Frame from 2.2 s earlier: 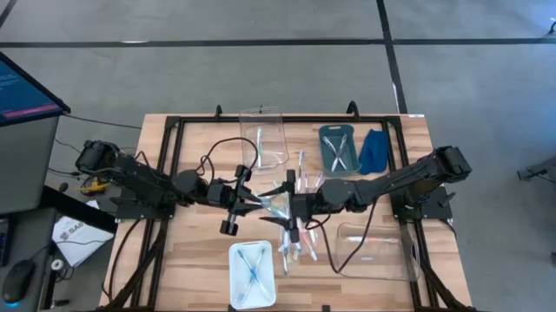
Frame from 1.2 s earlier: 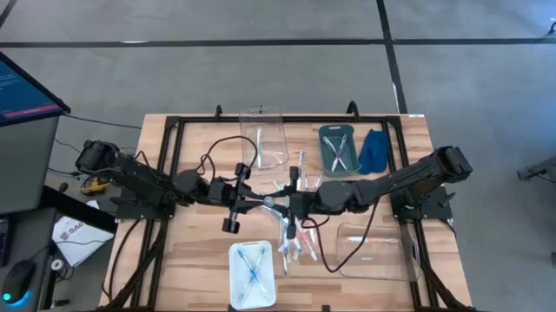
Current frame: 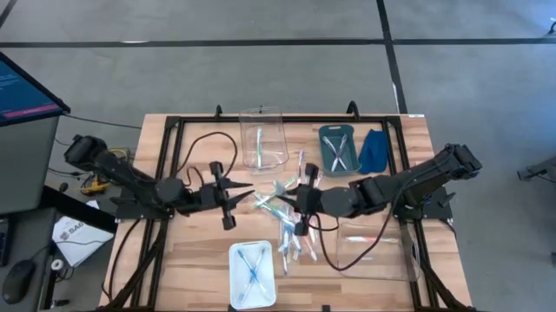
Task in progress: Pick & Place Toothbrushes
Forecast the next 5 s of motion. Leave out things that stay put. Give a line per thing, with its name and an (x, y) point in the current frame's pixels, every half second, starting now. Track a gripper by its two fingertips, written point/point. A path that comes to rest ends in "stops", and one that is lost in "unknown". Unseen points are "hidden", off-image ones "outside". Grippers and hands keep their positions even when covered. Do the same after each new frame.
blue packaged toothbrush: (281, 196) (278, 199) (275, 202) (277, 201) (278, 199) (284, 181) (290, 163) (292, 168) (293, 174) stops
robot's left gripper: (254, 186)/(255, 190) (253, 187)/(254, 189) (254, 216)/(255, 218) (258, 214)/(259, 218) (277, 216)/(276, 217) (266, 195)/(265, 195) (245, 146)/(247, 151) (278, 172)/(278, 173) (271, 173)/(271, 173) (269, 169)/(270, 169) (279, 179)/(280, 179)
robot's right gripper: (277, 194)/(277, 193) (273, 207)/(273, 205) (275, 217)/(274, 215) (276, 219)/(276, 218) (279, 213)/(279, 213) (290, 206)/(289, 205) (288, 185)/(287, 184) (288, 195)/(287, 194) (291, 204)/(290, 203) stops

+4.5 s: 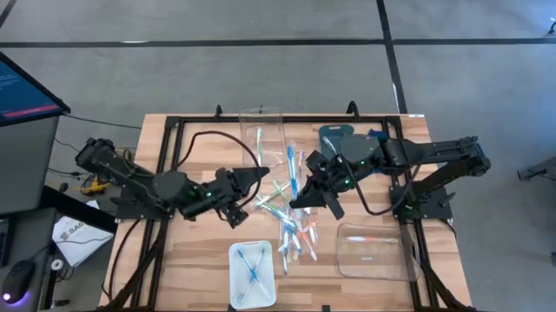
robot's left gripper: (269, 169)/(270, 169) (279, 179)/(280, 179) (296, 185)/(295, 182) (295, 178)/(294, 176) (296, 177)/(295, 174) (297, 174)/(297, 171) (296, 170)/(296, 168) (296, 169)/(296, 168) (295, 165)/(295, 165) (292, 168)/(292, 168) (285, 160)/(285, 160)

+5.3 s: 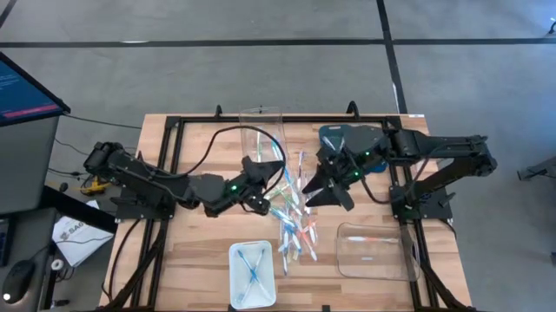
blue packaged toothbrush: (285, 171) (274, 212) (262, 238) (255, 267) (253, 271) stops
robot's left gripper: (283, 163)/(283, 163) (273, 203)/(273, 204) (261, 235)/(261, 236) (255, 268)/(255, 269) (247, 273)/(246, 273) (248, 265)/(248, 265) (249, 268)/(248, 268) stops
robot's right gripper: (307, 205)/(304, 193) (314, 190)/(318, 174) (298, 204)/(299, 185) (313, 213)/(306, 194) (323, 218)/(314, 199) (320, 213)/(312, 193) stops

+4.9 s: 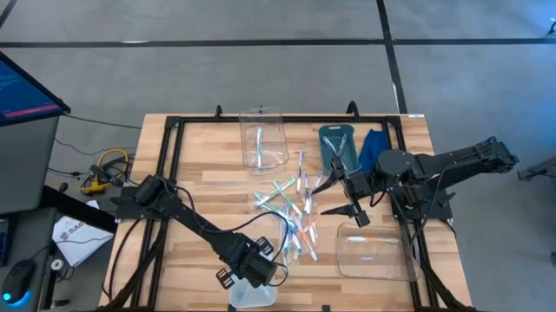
robot's left gripper: (251, 266)/(247, 269) (255, 259)/(248, 265) (261, 258)/(255, 265) (271, 260)/(266, 268) (261, 205)/(259, 215) (278, 184)/(279, 192) (280, 188)/(281, 196) (277, 187)/(279, 194) (273, 188)/(276, 194) (272, 192)/(274, 196) (272, 189)/(273, 190)
robot's right gripper: (320, 214)/(313, 194) (320, 214)/(313, 194) (320, 212)/(312, 193) (321, 223)/(312, 204) (319, 218)/(311, 200) (313, 201)/(308, 184) stops

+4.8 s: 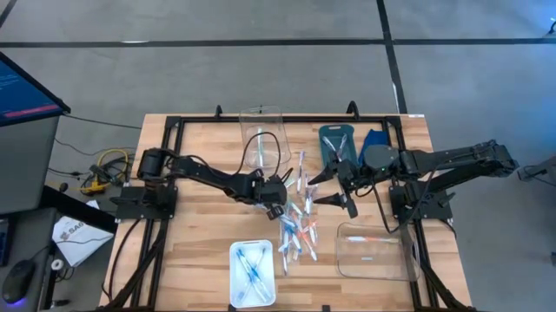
green packaged toothbrush: (275, 193) (269, 187) (262, 181) (258, 164) (265, 131) (280, 155) (271, 158) (267, 120) (271, 123) (272, 130) (274, 137)
robot's left gripper: (273, 192)/(274, 193) (268, 183)/(268, 184) (256, 170)/(256, 170) (250, 163)/(250, 163) (263, 124)/(263, 124) (282, 158)/(282, 158) (275, 163)/(275, 163) (268, 119)/(268, 119) (271, 125)/(271, 125) (273, 130)/(273, 130) (273, 139)/(274, 138)
robot's right gripper: (313, 202)/(308, 185) (313, 202)/(308, 185) (313, 202)/(308, 185) (313, 202)/(308, 185) (313, 202)/(308, 185) (303, 191)/(299, 173) (297, 188)/(294, 170) (297, 187)/(294, 169) (300, 184)/(298, 169) (313, 157)/(314, 142) (317, 121)/(321, 105)

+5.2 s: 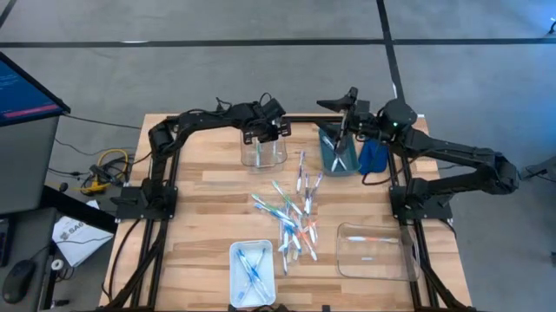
robot's left gripper: (274, 140)/(274, 140) (273, 138)/(274, 138) (273, 142)/(274, 142) (273, 146)/(274, 146) (273, 146)/(275, 146) (273, 145)/(278, 145) (273, 137)/(278, 136) (270, 121)/(275, 122) (272, 119)/(277, 121) (284, 134)/(288, 137) (270, 152)/(270, 156)
robot's right gripper: (312, 117)/(317, 101) (315, 109)/(320, 94) (314, 111)/(319, 96) (314, 110)/(320, 95) (314, 110)/(320, 95) (314, 110)/(320, 95) (314, 111)/(320, 96) (316, 113)/(321, 98) (327, 129)/(331, 115) (332, 167)/(331, 150) (321, 204)/(314, 185)

